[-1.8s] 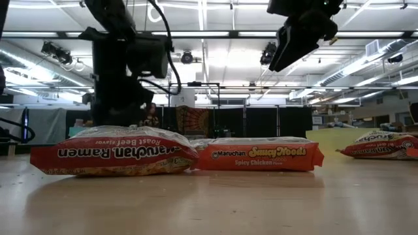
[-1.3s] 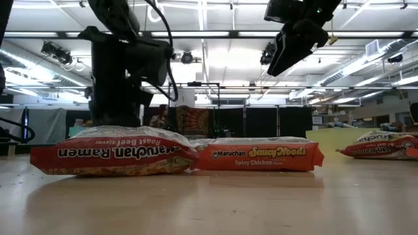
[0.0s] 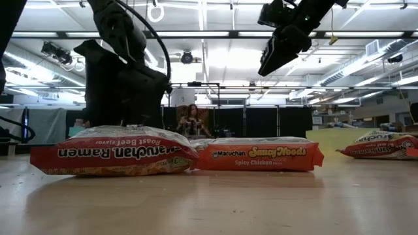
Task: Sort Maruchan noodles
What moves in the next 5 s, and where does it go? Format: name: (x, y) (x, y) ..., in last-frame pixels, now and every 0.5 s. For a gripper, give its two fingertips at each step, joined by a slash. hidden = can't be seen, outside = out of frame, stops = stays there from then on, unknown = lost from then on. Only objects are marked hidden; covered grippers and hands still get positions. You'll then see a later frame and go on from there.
orange Saucy Noods packet: hidden hidden (123, 81) (130, 100) (136, 116) (140, 120) (145, 124) stops
orange Saucy Noods packet: hidden hidden hidden hidden hidden hidden hidden hidden hidden (238, 135) (222, 94)
robot's left gripper: (101, 142)/(101, 148) (124, 72)/(124, 72) (122, 66)/(122, 66) (123, 98)/(123, 98) (144, 105)/(144, 105) (137, 108)/(141, 107) (137, 94)/(140, 92) (138, 30)/(139, 26) (124, 6)/(125, 3) (129, 5)/(130, 2) outside
robot's right gripper: (262, 76)/(260, 75) (256, 69)/(254, 70) (253, 62)/(254, 69) (252, 61)/(255, 70) (252, 61)/(256, 71) (252, 61)/(256, 71) (251, 68)/(256, 73) (263, 126)/(260, 119) (271, 148)/(263, 140) (251, 137)/(250, 137) (238, 69)/(238, 69)

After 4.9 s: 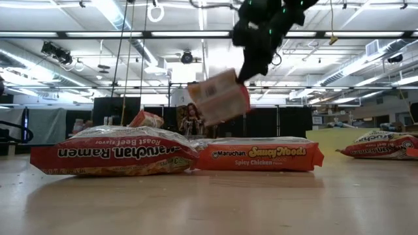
orange Saucy Noods packet: (219, 97) (233, 83) (233, 72) (212, 66) (169, 74) (126, 83) (101, 93) (103, 106) (104, 118) (106, 124) (105, 123)
robot's left gripper: outside (227, 25)/(229, 12) (243, 50)/(241, 43) (232, 52)/(231, 50) (159, 17)/(163, 16) (100, 50)/(109, 49) (120, 78)/(128, 77) (109, 95)/(117, 95) (106, 98)/(114, 97) (112, 108)/(120, 108) (108, 108)/(118, 108)
robot's right gripper: (238, 82)/(238, 82) (250, 49)/(250, 50) (247, 34)/(247, 35) (236, 23)/(237, 28) outside outside outside outside outside outside outside

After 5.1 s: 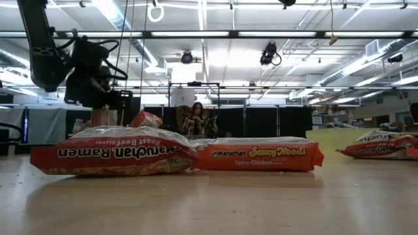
orange Saucy Noods packet: (145, 124) (145, 124) (145, 124) (145, 124) (138, 124) (121, 115) (113, 110) (113, 113) (111, 120) stops
orange Saucy Noods packet: (104, 123) (103, 122) (102, 122) (101, 121) (101, 121) (95, 121) stops
robot's left gripper: (107, 105)/(118, 106) (103, 92)/(114, 97) (138, 91)/(149, 89) (142, 110)/(157, 112) (137, 120)/(148, 124) (122, 108)/(126, 110) (114, 95)/(119, 95) (111, 102)/(114, 101) (104, 105)/(110, 105) (93, 98)/(96, 99) (125, 55)/(126, 54)
robot's right gripper: outside outside outside outside outside outside outside/(255, 4) outside outside outside (270, 24)/(271, 29)

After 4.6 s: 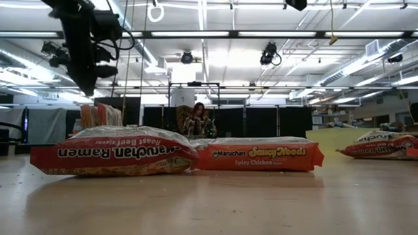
orange Saucy Noods packet: (413, 152) (413, 152) (413, 152) (413, 153) (401, 137) (344, 63) (283, 28) (235, 9) (204, 20) (161, 71) (125, 112)
robot's left gripper: (90, 96)/(92, 96) (133, 40)/(133, 39) outside outside outside outside outside outside (200, 14)/(197, 9) (138, 83)/(144, 82) (121, 115)/(130, 114)
robot's right gripper: outside (290, 38)/(292, 43) (404, 78)/(406, 82) outside outside (298, 9)/(298, 10) outside outside outside outside outside/(262, 3)

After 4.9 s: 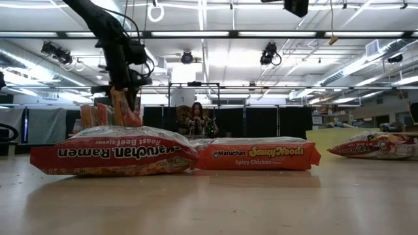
orange Saucy Noods packet: (110, 121) (103, 121) (96, 122) (89, 122) stops
orange Saucy Noods packet: (93, 121) (88, 121) (83, 121) (78, 121) stops
orange Saucy Noods packet: (126, 111) (120, 114) (113, 118) (106, 121) stops
orange Saucy Noods packet: (256, 154) (256, 154) (256, 154) (256, 154) (256, 154) (256, 154) (193, 152) (150, 151) (150, 151) (147, 150) (146, 137)
red roast beef ramen packet: (116, 152) (116, 152) (116, 152) (116, 152) (116, 152) (116, 152) (78, 152) (54, 151) stops
red and white ramen packet: (202, 149) (202, 149) (202, 149) (202, 149) (202, 149) (202, 149) (189, 149) (180, 149) stops
robot's left gripper: (125, 113)/(133, 112) (109, 120)/(120, 120) (101, 119)/(113, 121) (126, 83)/(135, 81) (132, 23)/(124, 1) outside outside (180, 91)/(192, 79) (181, 125)/(206, 126) (170, 139)/(191, 144) (171, 120)/(193, 121)
robot's right gripper: outside/(262, 2) outside/(263, 1) outside outside/(272, 11) (291, 21)/(290, 35) (343, 137)/(321, 127) (225, 98)/(227, 95) (279, 17)/(282, 30) (316, 6)/(314, 23) (338, 8)/(328, 28) (340, 7)/(329, 27)

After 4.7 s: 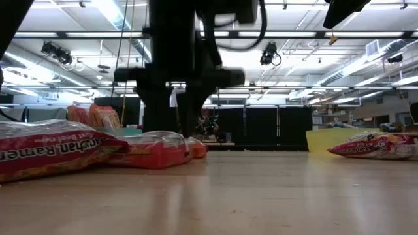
orange Saucy Noods packet: (145, 150) (146, 128) (148, 105) (149, 82) (135, 69) (126, 103) (127, 112) (126, 116) (123, 120) stops
red and white ramen packet: (180, 149) (183, 149) (187, 149) (190, 149) stops
robot's left gripper: (165, 132)/(186, 136) (160, 137)/(181, 142) (141, 137)/(148, 143) (148, 55)/(148, 55) (136, 39)/(136, 39) (133, 91)/(133, 91) (137, 97)/(137, 97) (141, 105)/(141, 105) (110, 110)/(111, 110) (110, 91)/(118, 91) (119, 32)/(124, 26)
robot's right gripper: (339, 7)/(329, 27) (339, 7)/(329, 27) outside/(338, 22) outside/(330, 20) outside/(313, 11) outside/(305, 17) (294, 12)/(296, 29) (293, 10)/(297, 29) (288, 13)/(293, 30) (267, 37)/(268, 45) (204, 126)/(207, 116)

